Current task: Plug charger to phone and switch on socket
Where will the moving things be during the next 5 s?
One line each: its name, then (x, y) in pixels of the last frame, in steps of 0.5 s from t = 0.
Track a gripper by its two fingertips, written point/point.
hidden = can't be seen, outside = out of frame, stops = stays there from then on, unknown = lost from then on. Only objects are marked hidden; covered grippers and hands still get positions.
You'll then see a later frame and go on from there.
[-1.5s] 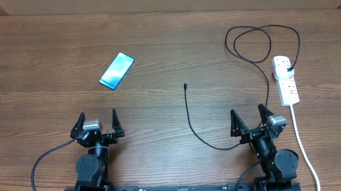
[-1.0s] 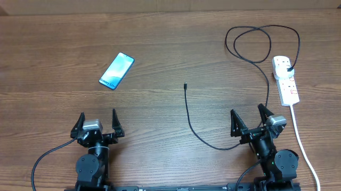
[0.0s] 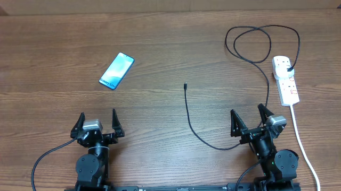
robot's left gripper: (84, 114)/(113, 110) (84, 114)/(113, 110) (90, 112)/(119, 111) (72, 99)/(108, 99) (81, 73)/(114, 79) (99, 71)/(125, 77) (98, 66)/(123, 72) (102, 68)/(123, 79) (102, 57)/(121, 72) (105, 62)/(123, 77) (107, 63)/(125, 77)

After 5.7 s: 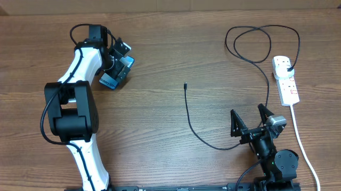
blue-screen smartphone: (117, 71) (117, 71) (117, 72) (117, 72) (117, 72) (116, 72) (116, 72) (116, 73) (121, 77) (134, 79) (147, 84)
robot's left gripper: (108, 63)/(125, 76) (109, 65)/(127, 77) (106, 71)/(124, 82) (105, 67)/(124, 77) (107, 67)/(125, 76) (109, 69)/(124, 76) (109, 70)/(123, 77) (109, 72)/(123, 77) (116, 74)/(130, 80) (128, 76)/(143, 81) (142, 82)/(157, 86)

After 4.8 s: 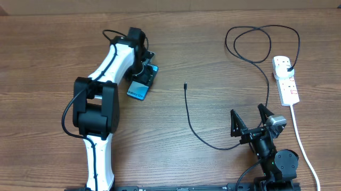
blue-screen smartphone: (142, 82) (155, 87) (158, 92) (159, 90) (163, 98) (167, 104) (176, 105) (177, 103) (177, 101) (177, 99) (176, 97)
robot's left gripper: (137, 80)/(152, 85) (148, 85)/(163, 89) (149, 90)/(166, 93) (151, 89)/(168, 91) (155, 101)/(173, 100) (161, 108)/(179, 102) (171, 111)/(188, 102) (175, 110)/(192, 100) (174, 110)/(191, 100) (172, 104)/(188, 95) (170, 101)/(185, 90)
robot's right gripper: (233, 111)/(259, 105) (233, 111)/(259, 105) (233, 111)/(259, 105) (233, 111)/(259, 105) (233, 111)/(259, 105) (233, 111)/(259, 105) (233, 111)/(259, 105) (233, 111)/(259, 105) (233, 111)/(259, 105) (223, 120)/(231, 115) (218, 125)/(222, 122)

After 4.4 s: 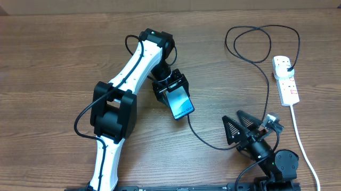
blue-screen smartphone: (177, 100) (176, 98) (175, 96) (175, 94) (175, 94) (174, 98) (182, 91) (183, 85) (182, 79) (179, 78) (174, 81)
robot's left gripper: (172, 105)/(188, 96) (170, 102)/(186, 91) (169, 99)/(184, 89) (169, 99)/(184, 89) (171, 99)/(185, 88) (171, 100)/(191, 84) (155, 89)/(176, 76) (153, 95)/(172, 85) (167, 86)/(175, 74) (168, 80)/(172, 66) (171, 76)/(172, 61)
robot's right gripper: (224, 118)/(236, 112) (220, 124)/(224, 121) (202, 121)/(213, 120) (177, 96)/(193, 99) (175, 93)/(184, 95) (180, 96)/(180, 96) (191, 88)/(191, 88) (198, 78)/(198, 78) (196, 78)/(196, 78) (185, 78)/(185, 78) (177, 82)/(177, 82)

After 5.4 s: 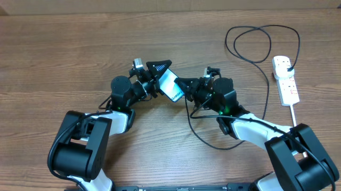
blue-screen smartphone: (169, 83) (169, 81) (169, 78) (163, 80) (155, 82) (151, 82) (145, 76) (135, 66) stops
robot's left gripper: (173, 75)/(171, 62) (173, 74)/(172, 67) (173, 72)/(173, 72) (168, 76)/(168, 76) (155, 78)/(155, 78) (156, 80)/(156, 79) (151, 77)/(151, 76) (139, 61)/(139, 61) stops
robot's right gripper: (177, 81)/(177, 81) (178, 78)/(178, 78) (178, 73)/(180, 78) (208, 60)/(213, 64) (192, 85)/(211, 83) (191, 88)/(211, 84) (184, 94)/(206, 87) (180, 84)/(195, 81) (182, 89)/(194, 86) (186, 87)/(190, 86) (186, 88)/(186, 88)

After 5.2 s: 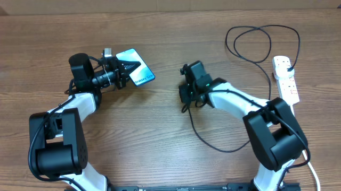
black charger cable plug: hidden (167, 100) (161, 99) (150, 97) (149, 91) (148, 88) (148, 87) (148, 87) (148, 86) stops
robot's right gripper: (183, 92)/(183, 92) (168, 101)/(168, 101) (163, 101)/(163, 101) (152, 100)/(152, 100) (150, 91)/(150, 91) (149, 90)/(149, 90) (150, 89)/(150, 89) (150, 89)/(150, 89) (150, 88)/(150, 88) (150, 85)/(150, 85) (150, 84)/(150, 84)

